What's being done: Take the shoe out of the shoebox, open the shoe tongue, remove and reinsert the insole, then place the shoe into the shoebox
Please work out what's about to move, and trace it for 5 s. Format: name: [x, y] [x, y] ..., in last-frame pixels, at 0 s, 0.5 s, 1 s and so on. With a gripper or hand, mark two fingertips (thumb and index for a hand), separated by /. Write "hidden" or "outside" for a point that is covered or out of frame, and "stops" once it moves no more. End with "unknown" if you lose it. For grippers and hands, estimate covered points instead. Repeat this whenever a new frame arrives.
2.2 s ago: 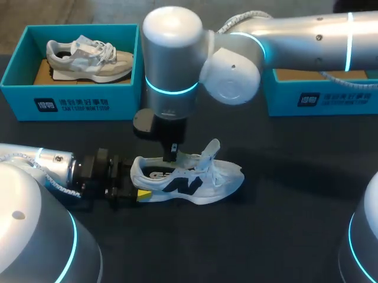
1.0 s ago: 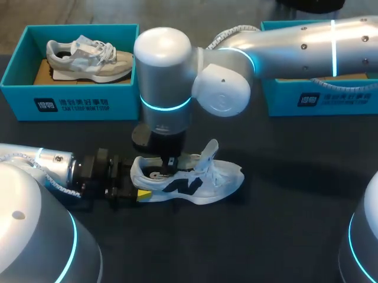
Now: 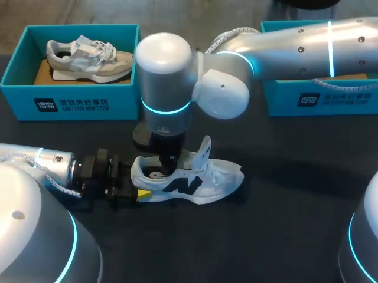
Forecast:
robot's right gripper: [171, 176]/[173, 167] [171, 180]/[173, 172] [171, 182]/[171, 182] [175, 175]/[175, 175] [173, 180]/[175, 170] [170, 182]/[174, 165] [171, 186]/[174, 169] [173, 182]/[175, 174] [175, 181]/[175, 181] [175, 179]/[175, 179] [180, 173]/[180, 172]

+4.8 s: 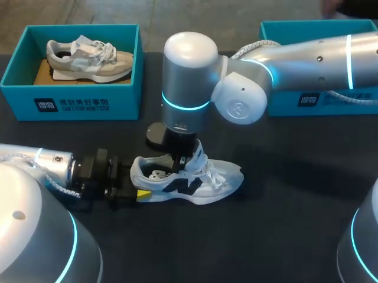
black insole with white logo: [187, 179] [189, 176] [188, 173] [184, 169] [174, 166] [172, 166] [172, 166] [172, 166] [172, 166] [171, 164] [166, 153]
robot's right gripper: [178, 175]/[178, 175] [184, 170]/[184, 169] [181, 162]/[181, 161] [175, 156]/[175, 156] [163, 155]/[163, 154] [159, 158]/[158, 153] [164, 158]/[160, 152] [162, 160]/[158, 154] [158, 163]/[155, 159] [154, 161]/[154, 160] [153, 143]/[153, 142]

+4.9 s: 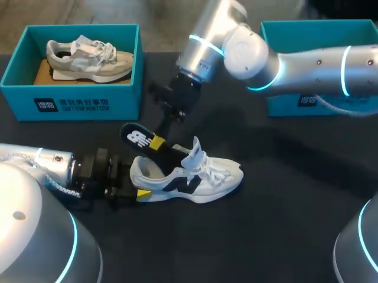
black insole with white logo: [167, 157] [164, 136] [163, 127] [163, 117] [170, 99] [179, 83] [188, 71] [195, 73] [208, 64] [228, 54] [243, 60]
robot's right gripper: [153, 148]/[153, 148] [151, 122]/[151, 122] [150, 115]/[150, 115] [149, 104]/[149, 103] [152, 80]/[152, 79] [158, 61]/[159, 61] [181, 53]/[181, 53] [185, 56]/[186, 56] [199, 48]/[199, 48] [223, 33]/[223, 33] [240, 35]/[240, 36]

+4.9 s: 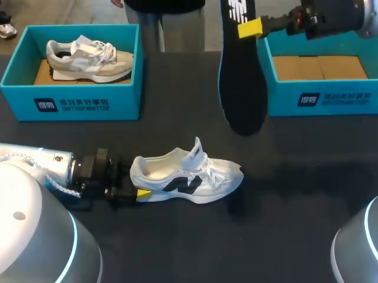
black insole with white logo: [243, 57] [244, 70] [254, 79] [256, 83] stops
robot's left gripper: [151, 170]/[150, 192] [151, 170]/[150, 192] [151, 170]/[150, 192] [151, 170]/[150, 192] [151, 170]/[150, 192] [150, 166]/[148, 190] [147, 159]/[143, 185] [144, 153]/[139, 180] [144, 153]/[140, 180] [144, 152]/[142, 178] [145, 152]/[143, 177]
robot's right gripper: [238, 33]/[238, 33] [238, 44]/[238, 44] [246, 54]/[246, 54] [253, 59]/[253, 60] stops

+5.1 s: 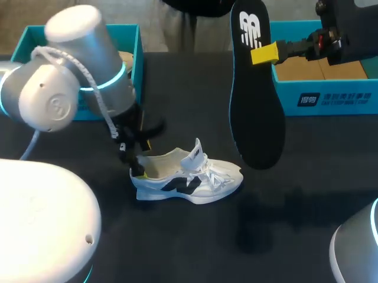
white sneaker with black logo: [186, 177] [186, 177] [186, 177] [186, 177] [186, 177] [186, 177] [186, 177] [183, 174] [179, 170] [178, 169] [179, 163]
robot's left gripper: [146, 151]/[144, 176] [150, 152]/[148, 179] [151, 152]/[149, 178] [151, 152]/[150, 178] [161, 139]/[159, 165] [177, 141]/[175, 165] [177, 149]/[177, 165] [177, 161]/[177, 162] [172, 154]/[171, 155] [177, 150]/[176, 150] [184, 147]/[182, 147]

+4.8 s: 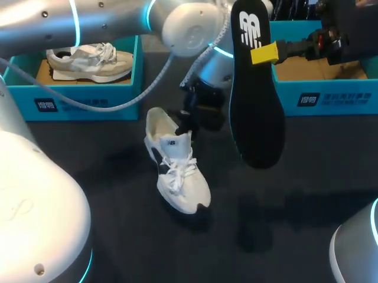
white sneaker with black logo: [178, 163] [182, 163] [185, 164] [189, 170] [194, 176] stops
black insole with white logo: [257, 85] [257, 85] [257, 85] [257, 85] [257, 85] [257, 85] [257, 85] [257, 85] [257, 85] [261, 75] [270, 52]
human hand: outside outside [324, 78]/[308, 112] [334, 99]/[326, 123] [346, 108]/[343, 126] [347, 98]/[335, 121] outside outside outside outside outside
robot's left gripper: [180, 147]/[179, 147] [187, 148]/[186, 147] [190, 150]/[189, 150] [196, 158]/[195, 157] [202, 163]/[198, 162] [215, 153]/[191, 147] [213, 131]/[183, 131] [201, 112]/[169, 119] [199, 109]/[169, 123] [199, 98]/[171, 117] [194, 75]/[169, 102]
robot's right gripper: [251, 59]/[251, 59] [251, 59]/[251, 59] [251, 59]/[251, 59] [251, 59]/[251, 59] [251, 59]/[251, 59] [251, 59]/[251, 59] [251, 59]/[251, 59] [251, 59]/[251, 59] [251, 59]/[251, 59] [256, 52]/[256, 52] [265, 25]/[265, 26]

